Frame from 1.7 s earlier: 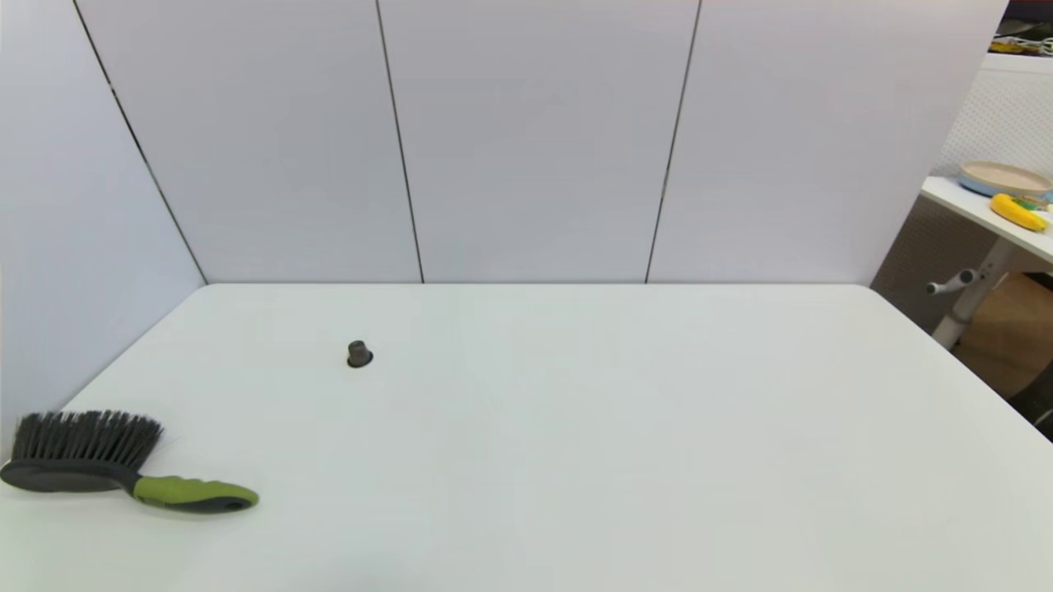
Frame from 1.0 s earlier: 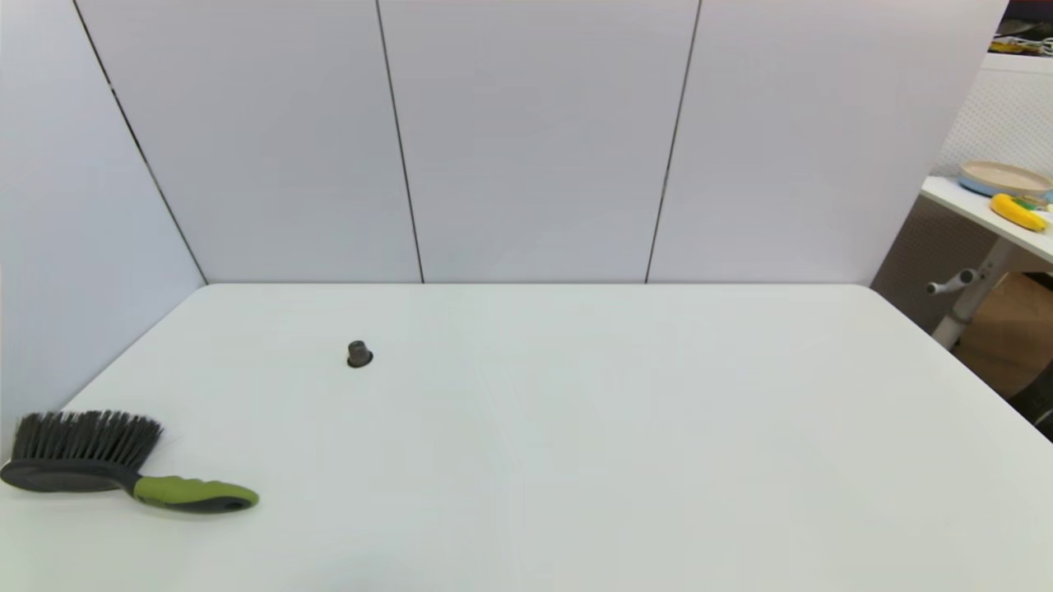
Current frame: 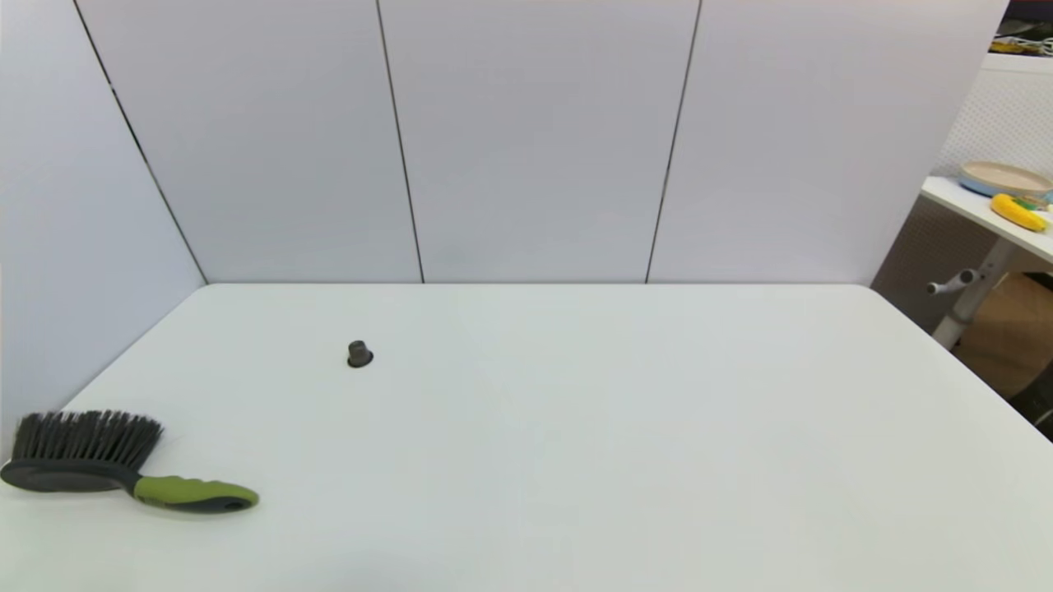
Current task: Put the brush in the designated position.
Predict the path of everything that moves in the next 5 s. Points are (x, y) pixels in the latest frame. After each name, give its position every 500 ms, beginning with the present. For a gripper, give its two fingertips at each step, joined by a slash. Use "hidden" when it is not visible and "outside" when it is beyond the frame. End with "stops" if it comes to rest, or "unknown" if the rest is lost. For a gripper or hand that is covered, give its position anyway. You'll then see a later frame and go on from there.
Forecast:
robot's left gripper: outside/(3, 579) outside outside outside (90, 422)/outside (155, 429)/(58, 525) (194, 406)/(126, 500) (126, 411)/(47, 515) (133, 446)/(50, 555) (143, 446)/(77, 550) (134, 446)/(62, 550)

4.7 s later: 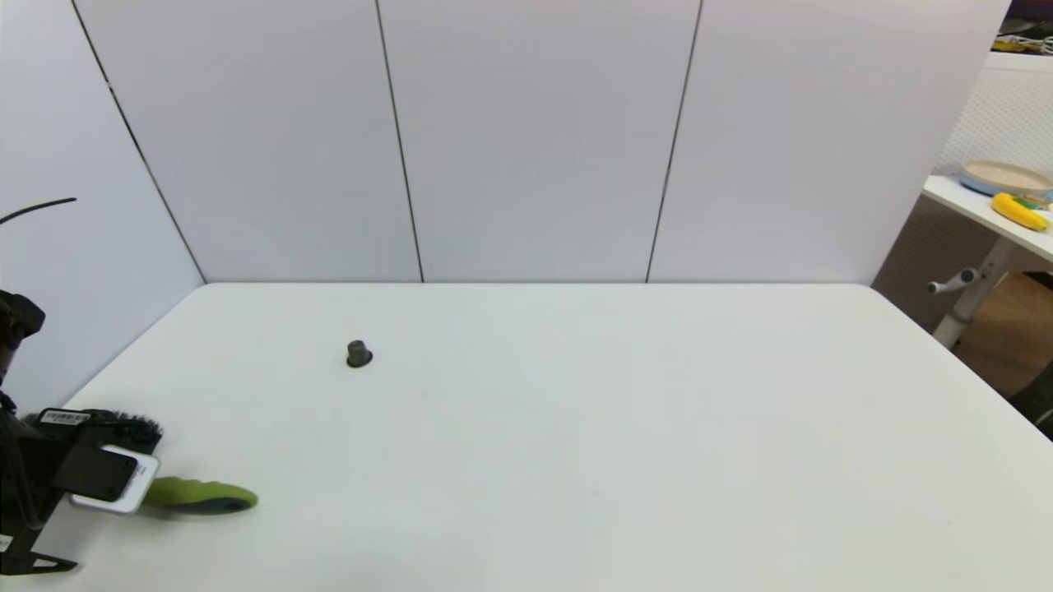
robot's left gripper: (140, 449)/(75, 554) (139, 443)/(60, 544) (169, 445)/(94, 537) (176, 438)/(105, 526) (176, 439)/(105, 527) (179, 449)/(105, 535) (171, 441)/(96, 528) (150, 409)/(65, 495) (157, 416)/(70, 501) (177, 426)/(86, 506) (179, 431)/(85, 510)

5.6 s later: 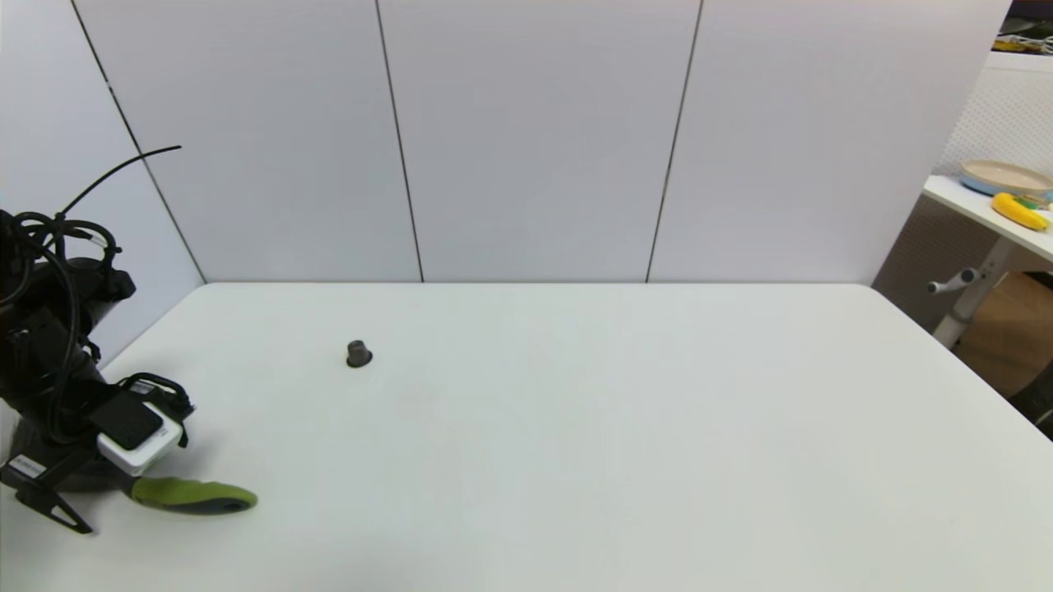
black hand brush with green handle: (118, 465) (118, 465) (118, 465) (118, 465) (119, 465) (120, 464) (125, 454) (149, 424) (197, 383) (229, 357) (230, 363)
robot's left gripper: (184, 441)/(92, 518) (174, 440)/(86, 517) (177, 444)/(90, 521) (180, 442)/(95, 518) (170, 451)/(119, 497) (151, 475)/(140, 485) (158, 463)/(147, 473) (160, 435)/(149, 446) (192, 401)/(180, 410) (245, 371)/(236, 378) (245, 376)/(235, 382)

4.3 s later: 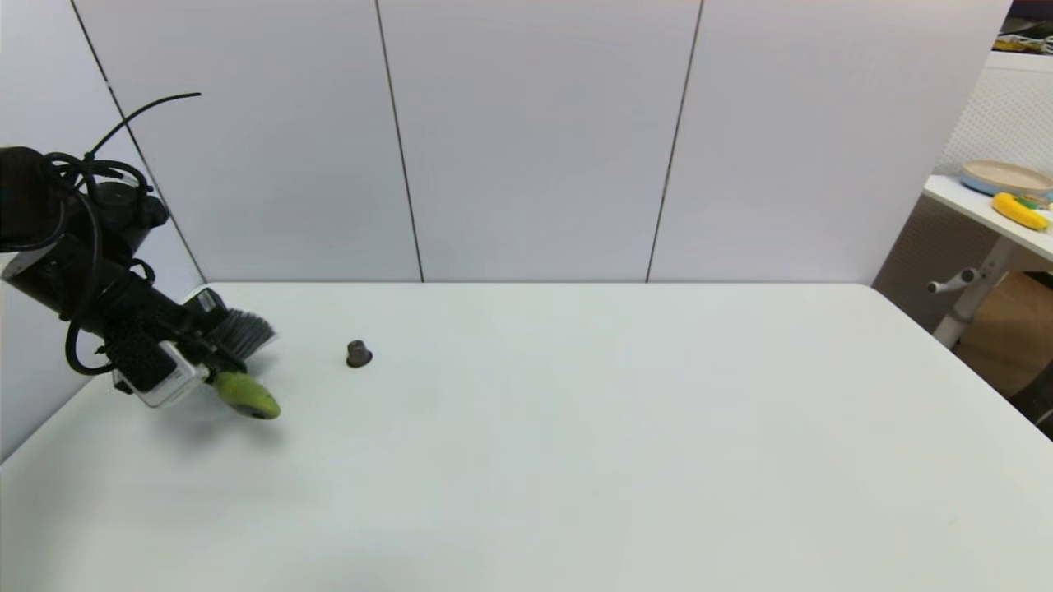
black hand brush with green handle: (229, 355) (230, 361) (231, 367) (229, 371) (218, 386) (212, 422) (184, 428) (182, 419) (215, 391) (243, 391) (247, 393)
robot's left gripper: (242, 370)/(233, 377) (247, 371)/(238, 377) (246, 384)/(236, 390) (244, 381)/(234, 388) (242, 386)/(237, 396) (266, 376)/(272, 381) (213, 374)/(223, 378) (227, 375)/(234, 381) (258, 346)/(265, 352) (291, 354)/(298, 358) (295, 360)/(301, 365)

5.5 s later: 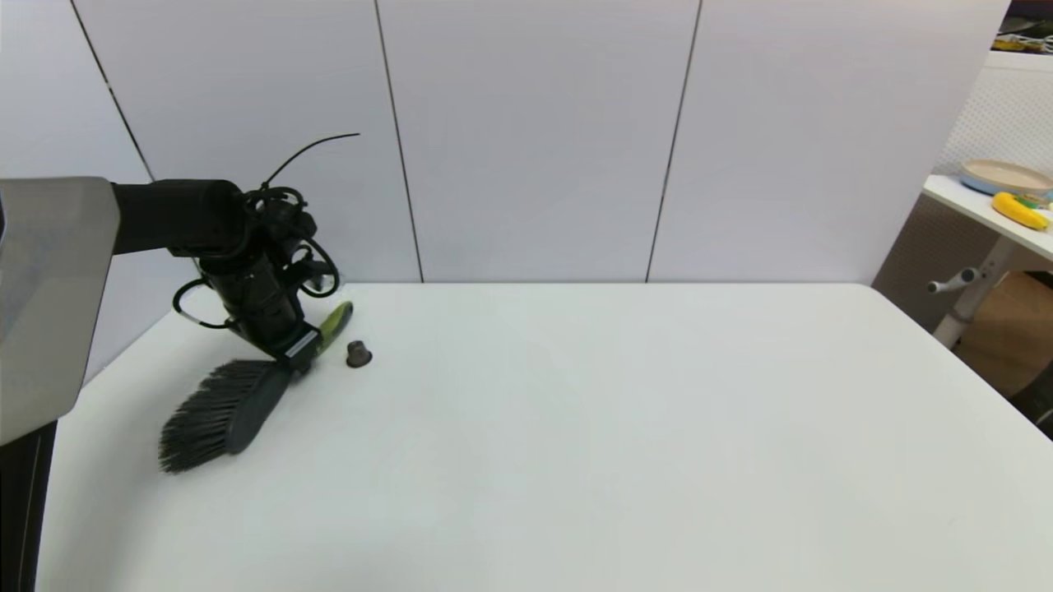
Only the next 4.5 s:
robot's left gripper: (292, 357)/(308, 369) (280, 337)/(315, 364) (230, 197)/(296, 249) outside/(82, 147) outside/(14, 426) outside outside stops

